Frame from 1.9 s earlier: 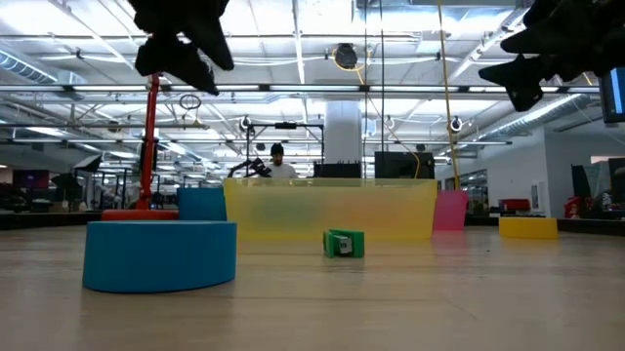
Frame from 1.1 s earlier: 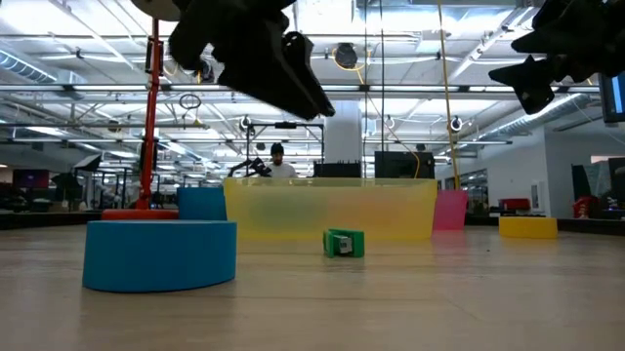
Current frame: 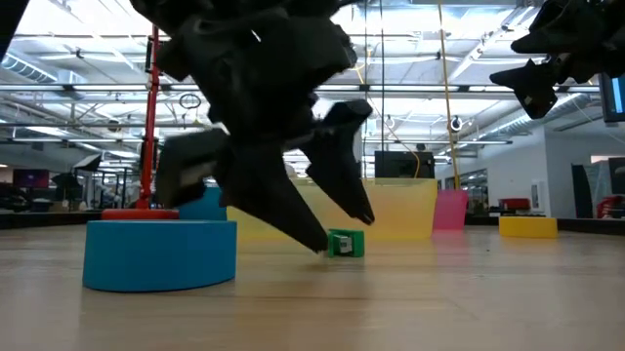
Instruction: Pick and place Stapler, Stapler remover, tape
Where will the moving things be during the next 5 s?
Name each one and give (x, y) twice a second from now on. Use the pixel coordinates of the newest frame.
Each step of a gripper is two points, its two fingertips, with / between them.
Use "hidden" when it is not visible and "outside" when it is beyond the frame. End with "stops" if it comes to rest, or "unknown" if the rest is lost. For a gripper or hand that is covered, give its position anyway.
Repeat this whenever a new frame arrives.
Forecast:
green staple remover: (345, 244) (353, 243) (339, 191) (331, 160) hidden hidden hidden hidden hidden hidden hidden
robot's left gripper: (363, 213)/(321, 240) (361, 241)/(322, 262) (339, 249)/(330, 253) (347, 97)/(345, 98) (263, 149)/(265, 150) (229, 181)/(232, 182) (225, 209)/(228, 210) (222, 212)/(227, 214) (221, 174)/(231, 174) (205, 117)/(209, 106) (115, 100)/(125, 87)

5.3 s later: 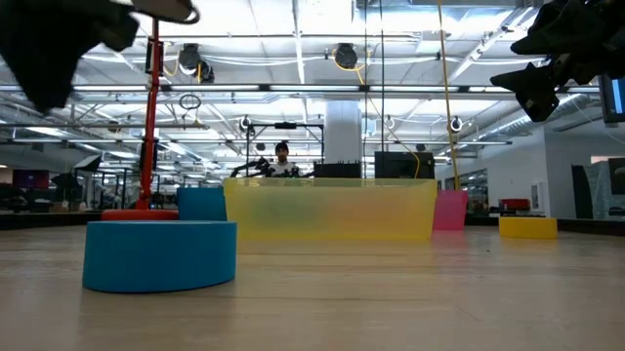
light teal stapler: hidden hidden hidden hidden hidden hidden (54, 113) (168, 45) hidden hidden hidden
robot's left gripper: (35, 113)/(48, 110) outside outside outside outside outside (73, 125)/(76, 118) (210, 63)/(212, 56) (280, 101)/(282, 97) (314, 175)/(316, 175) (302, 213)/(306, 212)
robot's right gripper: (507, 50)/(493, 80) (507, 50)/(493, 80) (507, 51)/(493, 80) (507, 51)/(493, 80) (507, 51)/(492, 80) (507, 51)/(492, 80) (507, 50)/(492, 80) (506, 49)/(492, 79) (506, 49)/(492, 79) (505, 48)/(493, 80) (493, 56)/(486, 86)

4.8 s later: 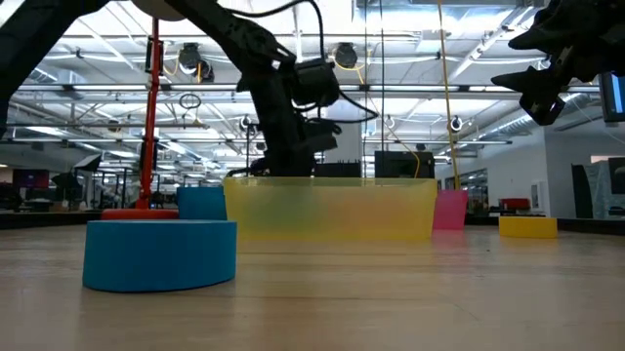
robot's left gripper: (303, 208)/(306, 208) (301, 212)/(308, 212) (290, 162)/(297, 156) (118, 82)/(112, 74) outside outside outside outside outside outside outside
robot's right gripper: (505, 48)/(493, 80) (489, 59)/(485, 89) (489, 58)/(485, 89) (490, 60)/(485, 90) (490, 60)/(485, 89) (490, 60)/(485, 89) (490, 59)/(485, 89) (488, 49)/(482, 79) stops

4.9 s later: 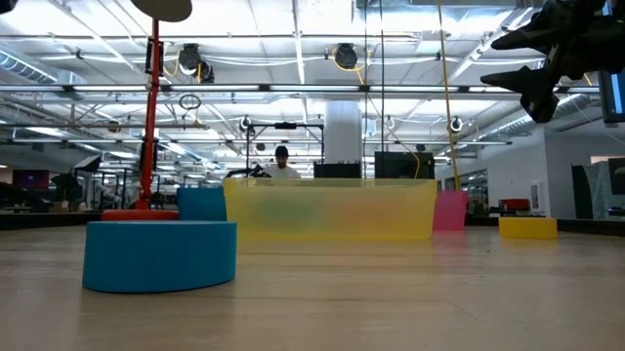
robot's left gripper: outside outside outside outside outside outside outside outside outside outside (115, 34)/(116, 15)
robot's right gripper: (488, 48)/(482, 79) (488, 48)/(482, 78) (488, 48)/(482, 78) (488, 48)/(482, 78) (488, 48)/(482, 78) (488, 48)/(482, 78) (488, 48)/(482, 78) (488, 48)/(482, 78) (488, 48)/(482, 78) (487, 46)/(481, 77) (470, 13)/(464, 45)

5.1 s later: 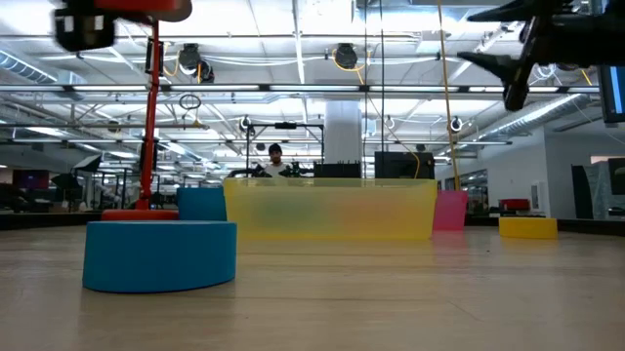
red tape roll: (139, 1) (241, 1) (272, 8) (274, 25) (276, 48) (279, 56) (281, 56) (284, 54) (287, 52) (288, 50) (291, 47)
robot's left gripper: (152, 19)/outside (263, 16)/outside (283, 27)/(287, 7) (285, 43)/(289, 25) (285, 62)/(290, 49) (286, 69)/(291, 58) (286, 68)/(292, 57) (288, 62)/(294, 52) (291, 59)/(297, 50) (291, 57)/(297, 47) (293, 53)/(303, 37)
robot's right gripper: (462, 22)/(456, 54) outside/(405, 19) outside/(335, 20) outside/(308, 36) (303, 5)/(315, 52) (289, 21)/(307, 57) (292, 47)/(310, 75) (295, 53)/(310, 77) (296, 52)/(309, 72) (300, 59)/(306, 68) (303, 60)/(309, 68)

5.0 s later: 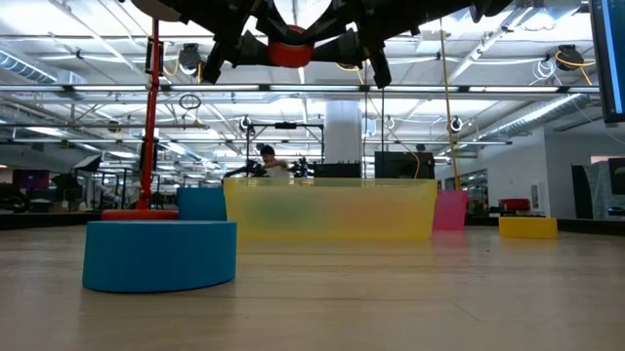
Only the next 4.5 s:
red tape roll: (291, 47) (299, 50) (308, 53) (314, 56) hidden hidden hidden hidden hidden hidden
robot's left gripper: (293, 53)/(303, 37) (292, 56)/(304, 38) (284, 60)/(302, 30) (291, 33)/outside (281, 11)/outside (220, 45)/(232, 21) (200, 88)/(217, 75) (206, 99)/(220, 87) (195, 123)/(209, 113) (200, 129)/(215, 117)
robot's right gripper: (303, 60)/(309, 68) (304, 61)/(309, 69) (304, 61)/(310, 69) (322, 85)/(326, 88) (319, 77)/(319, 78) (309, 79)/(310, 79) (308, 78)/(309, 79) (282, 116)/(282, 117) (265, 148)/(268, 152) (274, 162)/(283, 170)

